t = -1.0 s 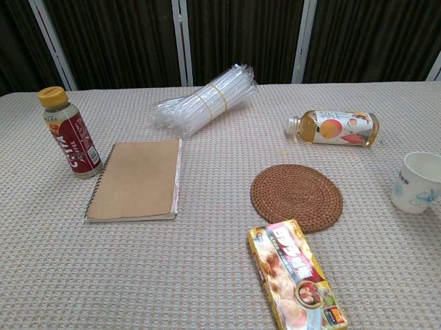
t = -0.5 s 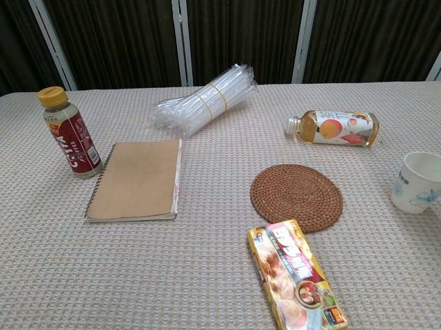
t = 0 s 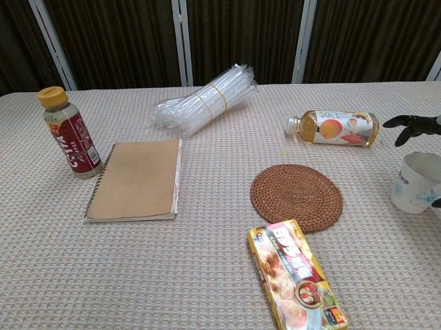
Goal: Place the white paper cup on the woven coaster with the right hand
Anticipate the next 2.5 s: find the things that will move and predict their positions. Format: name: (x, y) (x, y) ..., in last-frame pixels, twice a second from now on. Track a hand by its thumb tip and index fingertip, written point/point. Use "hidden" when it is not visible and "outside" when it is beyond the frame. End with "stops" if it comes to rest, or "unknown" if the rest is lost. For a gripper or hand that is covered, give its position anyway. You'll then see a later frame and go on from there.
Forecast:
white paper cup: (418, 182) (419, 184) (385, 164) (318, 156) (294, 177) (282, 184)
right robot hand: (433, 204)/(384, 125) (416, 186)/(385, 146) (386, 166)/(354, 125) (318, 159)/(283, 124) (310, 189)/(257, 127) (369, 156)/(312, 64)

